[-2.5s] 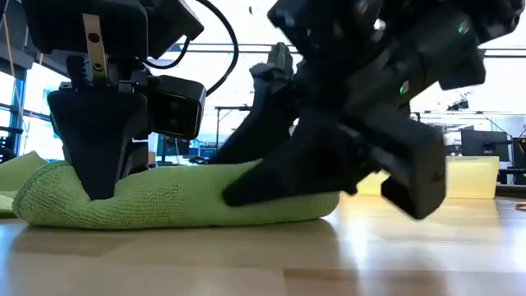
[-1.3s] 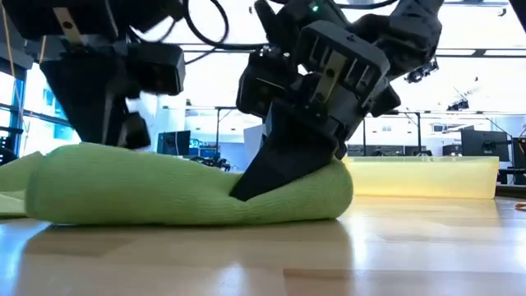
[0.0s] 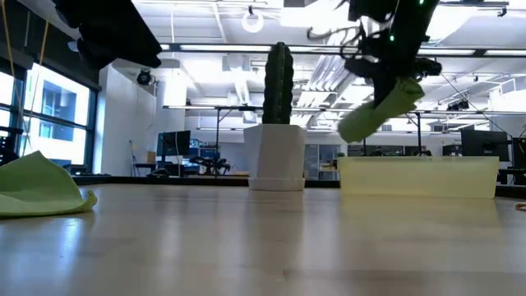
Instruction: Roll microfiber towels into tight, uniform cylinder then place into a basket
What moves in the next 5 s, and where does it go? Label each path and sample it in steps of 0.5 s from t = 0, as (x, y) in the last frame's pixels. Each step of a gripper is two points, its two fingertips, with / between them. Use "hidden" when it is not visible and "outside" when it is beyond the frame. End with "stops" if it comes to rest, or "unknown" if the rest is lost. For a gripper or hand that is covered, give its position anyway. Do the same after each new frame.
rolled green towel: (381, 111) (383, 134) (388, 138) (393, 169) (396, 174) (397, 176) stops
yellow microfiber towel: (522, 206) (522, 206) (522, 206) (522, 206) (522, 206) (522, 206) (522, 206) (522, 206) (522, 206) (509, 206) (486, 205)
robot's left gripper: (159, 54)/(159, 43) (157, 60)/(157, 49) (156, 59)/(156, 48) (153, 54)/(153, 42) (158, 51)/(158, 38) (158, 51)/(158, 38) (158, 51)/(158, 38) (157, 51)/(158, 38) (160, 50)/(161, 38) (166, 39)/(168, 25) (173, 25)/(175, 8)
robot's right gripper: (378, 109)/(378, 109) (381, 130)/(381, 130) (388, 133)/(388, 133) (388, 167)/(388, 167) (397, 172)/(398, 172) (401, 172)/(401, 171) (402, 170)/(404, 166) (407, 115)/(410, 122) outside outside (481, 214)/(481, 210)

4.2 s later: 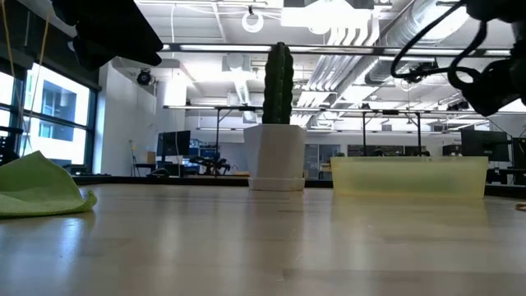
yellow microfiber towel: (522, 206) (500, 205) (477, 204) (468, 204) (468, 204) (465, 204) (442, 205) (322, 209) (269, 206) (253, 206) (278, 202)
robot's left gripper: (160, 50)/(161, 38) (170, 32)/(171, 17) (174, 23)/(175, 7) (196, 58)/(197, 47) (329, 112)/(337, 107) (366, 173)/(376, 173) (307, 213)/(314, 217) (181, 188)/(176, 194) (175, 187)/(169, 193) (176, 186)/(170, 193) (165, 186)/(157, 192)
robot's right gripper: outside outside (371, 178)/(375, 182) (518, 159)/(510, 169) outside outside outside (477, 200)/(460, 200) (354, 210)/(329, 201) (388, 291)/(350, 268) (433, 233)/(400, 218)

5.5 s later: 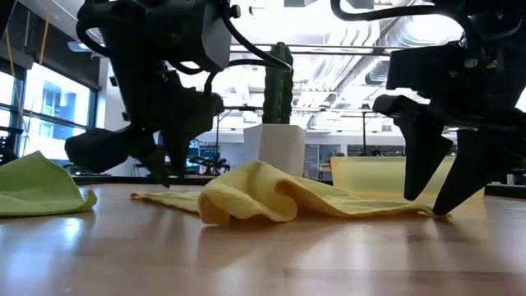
yellow microfiber towel: (278, 197) (292, 199) (292, 199) (244, 224) (233, 225) (233, 230) (242, 235) (244, 235) (251, 237) (251, 237) (258, 233)
robot's left gripper: (181, 169)/(169, 177) (203, 147)/(192, 155) (263, 177)/(263, 178) outside (146, 127)/(101, 111) (140, 151)/(119, 154) (153, 197)/(141, 203) (157, 197)/(146, 203) (165, 195)/(153, 202) (184, 179)/(172, 183) (169, 194)/(160, 199)
robot's right gripper: (435, 214)/(409, 200) (439, 164)/(413, 156) (398, 190)/(382, 179) (421, 211)/(400, 199) (325, 157)/(316, 152) (377, 222)/(356, 218) (344, 140)/(335, 139) (343, 205)/(337, 196) (370, 192)/(364, 181) (345, 148)/(342, 147) (364, 211)/(362, 208)

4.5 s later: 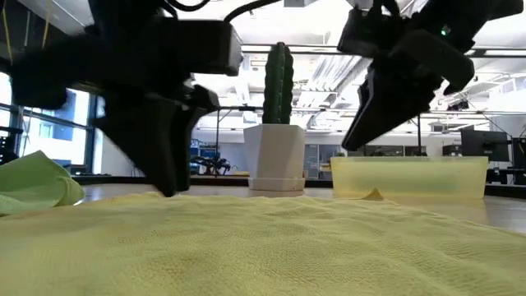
yellow microfiber towel: (251, 237) (258, 233) (288, 219) (319, 213) (325, 213) (325, 213) (325, 213) (324, 213) (321, 213) (314, 213) (303, 204)
robot's left gripper: (184, 179)/(172, 183) (169, 194)/(160, 199) (204, 189)/(200, 194) (174, 99)/(166, 93) (157, 60)/(146, 53) (199, 121)/(189, 113) (149, 203)/(128, 203) (130, 221)/(110, 219) (113, 224)/(90, 220) (123, 219)/(100, 223) (90, 179)/(87, 178)
robot's right gripper: (345, 148)/(342, 147) (364, 211)/(362, 208) (357, 212)/(356, 205) (367, 138)/(365, 139) (396, 106)/(388, 113) (416, 148)/(405, 149) (486, 217)/(450, 211) outside outside outside (522, 203)/(522, 203)

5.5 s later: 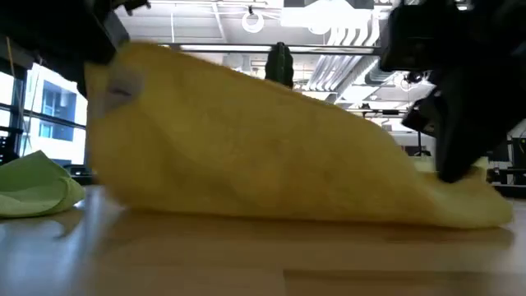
yellow microfiber towel: (275, 156) (263, 183) (261, 187) (263, 191) (263, 196) (262, 197) (262, 197) (270, 199) (284, 201) (299, 204) (302, 205)
robot's left gripper: (118, 44)/(117, 43) (155, 121)/(155, 121) (173, 140)/(173, 140) (177, 148)/(177, 148) (172, 165)/(172, 165) (162, 171)/(163, 172) (185, 145)/(189, 138) (168, 199)/(174, 198) (193, 182)/(190, 188) (229, 154)/(231, 156) (254, 142)/(260, 136)
robot's right gripper: (444, 181)/(444, 181) (365, 164)/(365, 164) (340, 172)/(340, 172) (339, 173)/(339, 173) (340, 162)/(338, 160) (347, 184)/(344, 181) (346, 184)/(340, 178) (364, 202)/(355, 196) (407, 209)/(395, 207) (345, 159)/(336, 162) (400, 196)/(380, 190)

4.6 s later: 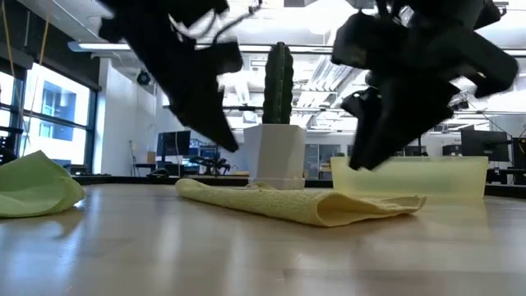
yellow microfiber towel: (302, 205) (302, 205) (268, 202) (233, 200) (233, 199) (233, 199) (233, 199) (233, 199) (233, 199) (230, 198) (225, 197)
robot's left gripper: (236, 142)/(238, 141) (254, 160)/(259, 157) (212, 199)/(211, 203) (227, 150)/(220, 153) (183, 80)/(170, 68) (156, 115)/(132, 111) (181, 167)/(154, 177) (172, 196)/(142, 208) (168, 198)/(138, 207) (155, 197)/(143, 202) (130, 202)/(130, 202)
robot's right gripper: (364, 168)/(352, 167) (399, 202)/(378, 195) (355, 196)/(340, 192) (355, 180)/(338, 176) (360, 167)/(344, 161) (334, 156)/(326, 152) (329, 185)/(313, 179) (328, 201)/(308, 191) (314, 218)/(296, 208) (314, 220)/(312, 219) (310, 209)/(310, 209)

